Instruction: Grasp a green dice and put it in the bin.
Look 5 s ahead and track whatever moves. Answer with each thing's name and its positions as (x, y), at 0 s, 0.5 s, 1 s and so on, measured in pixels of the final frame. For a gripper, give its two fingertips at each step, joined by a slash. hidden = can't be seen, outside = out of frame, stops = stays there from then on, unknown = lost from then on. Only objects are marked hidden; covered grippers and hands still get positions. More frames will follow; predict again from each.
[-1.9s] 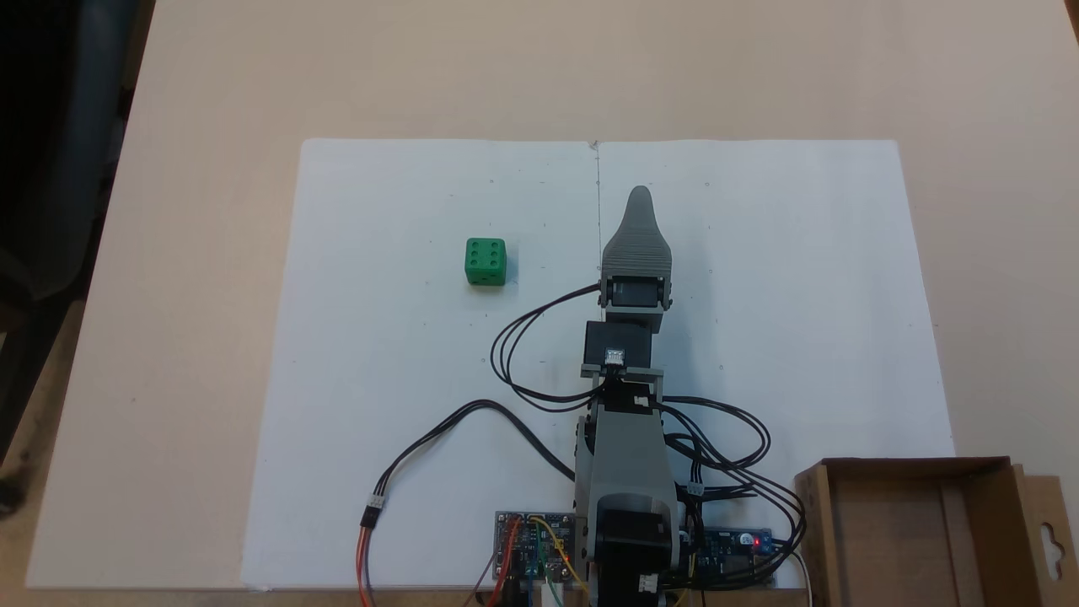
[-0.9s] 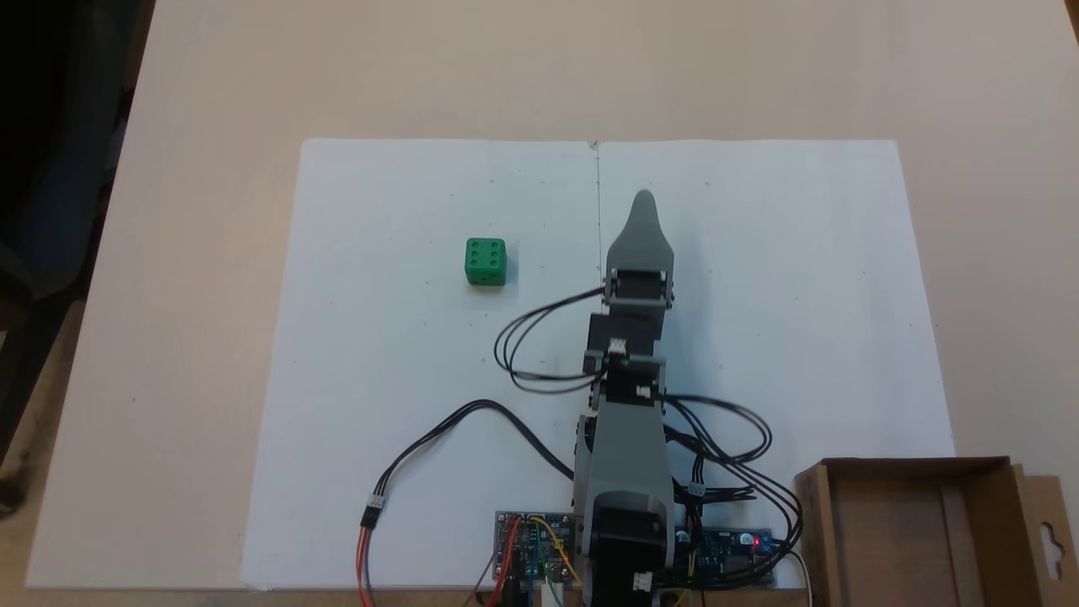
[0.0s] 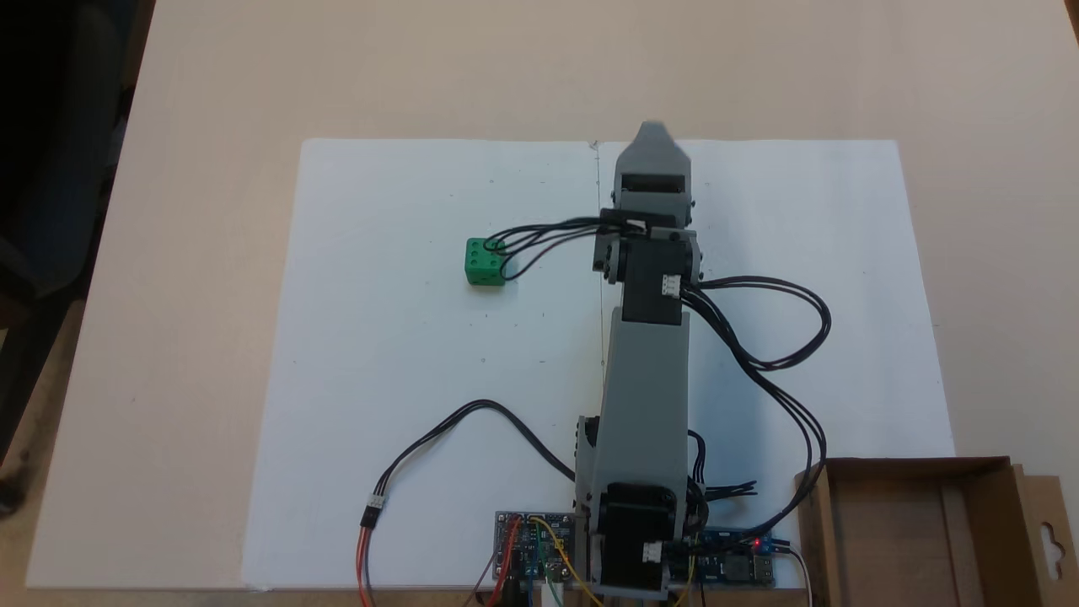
gripper: (655, 94)/(642, 159) (624, 206)/(619, 271) (511, 195)/(548, 247) (406, 204)/(460, 236) (421, 215)/(474, 244) (405, 200)/(463, 223) (395, 204)/(453, 224) (406, 208)/(461, 228) (411, 220)/(464, 239) (416, 243)/(469, 260) (413, 249)/(465, 265)

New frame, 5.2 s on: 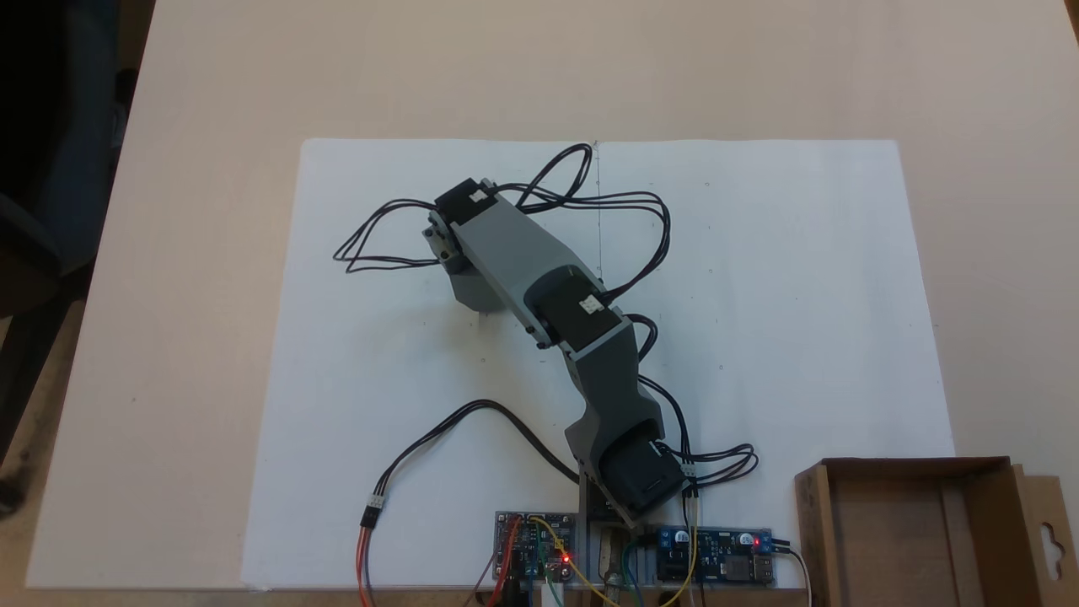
gripper: (415, 247)/(466, 264) (420, 241)/(469, 258) (442, 250)/(468, 259) (444, 226)/(471, 237) (477, 135)/(503, 155) (858, 158)/(831, 185) (1029, 417)/(983, 415) (1011, 540)/(970, 521) (1021, 566)/(951, 530) (1071, 540)/(987, 510) outside/(1019, 298)

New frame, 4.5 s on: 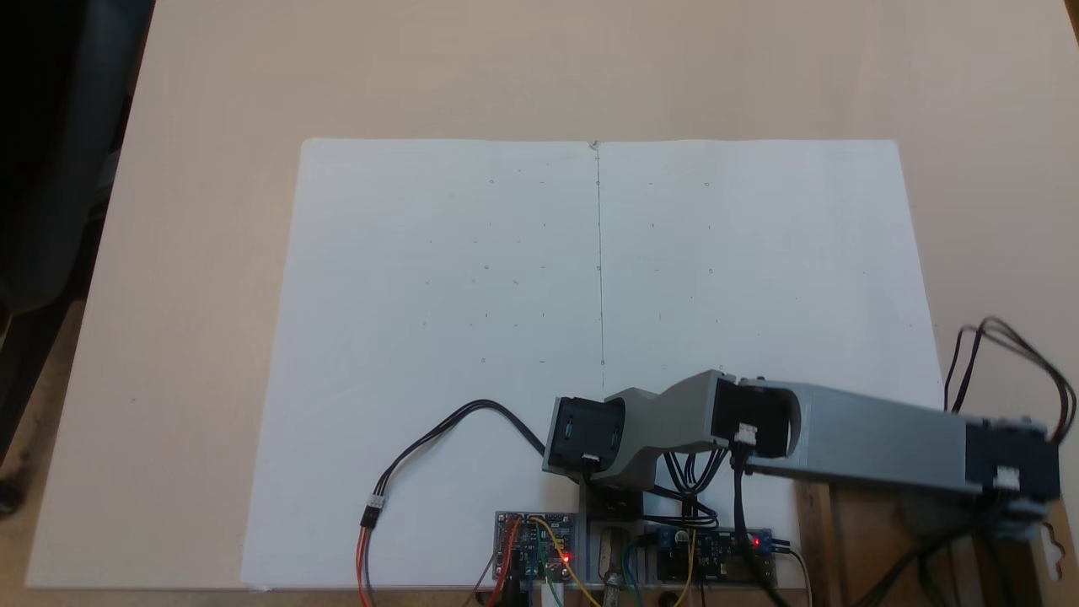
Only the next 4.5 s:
gripper: (1071, 540)/(987, 510) outside/(1019, 298) (834, 9)/(802, 81) outside/(598, 46) (580, 46)/(583, 108) (616, 64)/(614, 118) (632, 87)/(627, 129) (628, 148)/(624, 180) (634, 189)/(625, 207) (648, 224)/(639, 206)

